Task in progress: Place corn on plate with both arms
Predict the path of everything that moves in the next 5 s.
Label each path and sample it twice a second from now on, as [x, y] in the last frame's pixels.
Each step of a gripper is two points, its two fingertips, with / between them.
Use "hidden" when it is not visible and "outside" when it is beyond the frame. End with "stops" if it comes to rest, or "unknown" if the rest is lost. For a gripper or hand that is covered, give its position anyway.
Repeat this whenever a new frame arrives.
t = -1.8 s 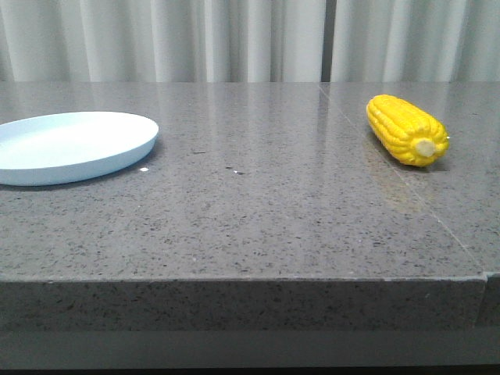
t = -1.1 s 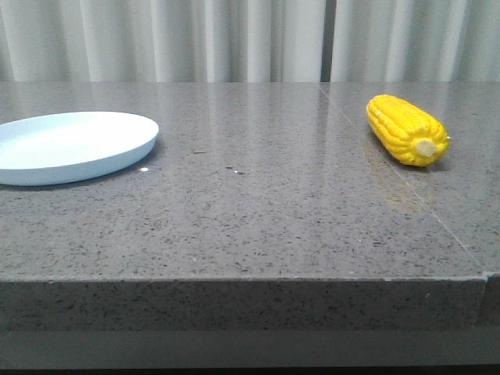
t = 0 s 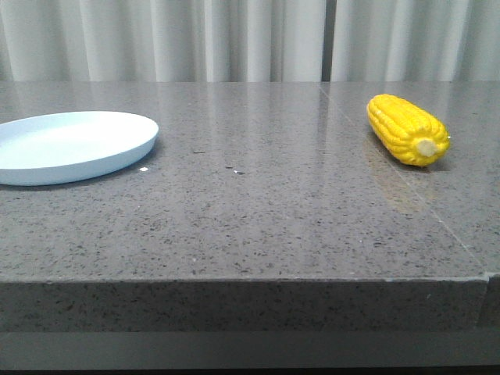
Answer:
light blue plate: [64, 148] [64, 148] [64, 148] [64, 148] [64, 148] [64, 149] [63, 155] [104, 118] [186, 72] [221, 141] [222, 144]
robot's left gripper: outside outside outside outside outside outside/[3, 133] outside outside [127, 41]/[128, 41] [147, 101]/[151, 100] [73, 36]/[97, 38]

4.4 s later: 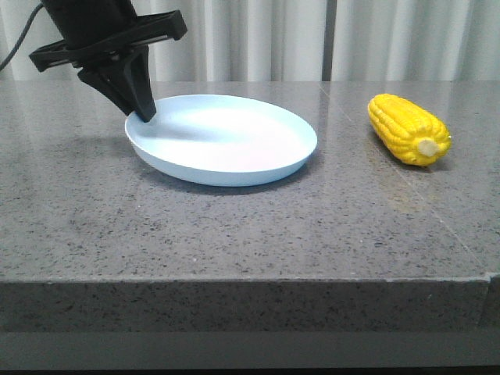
light blue plate: [221, 140] [222, 143] [223, 147] stops
yellow corn cob: [407, 130] [407, 130] [407, 130] [407, 130] [407, 130] [407, 130] [407, 130] [407, 130] [407, 130] [399, 108] [347, 98]
robot's left gripper: [148, 100]/[150, 100] [105, 76]/[132, 76] outside outside outside outside stops
robot's right gripper: outside outside outside outside outside outside outside [463, 35]/outside [379, 124]/[438, 137] [379, 141]/[415, 149] [285, 64]/[321, 73]

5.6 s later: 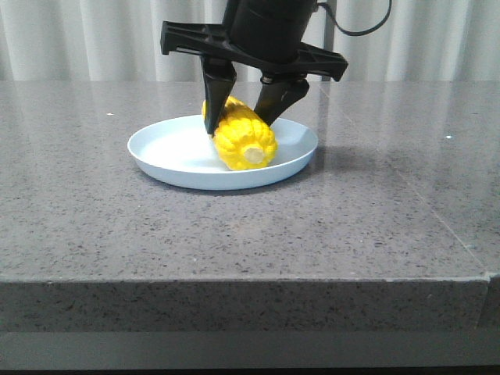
robot's right gripper: [217, 145]/[255, 148] [204, 104]/[260, 111] [239, 14]/[248, 16] outside outside outside outside stops

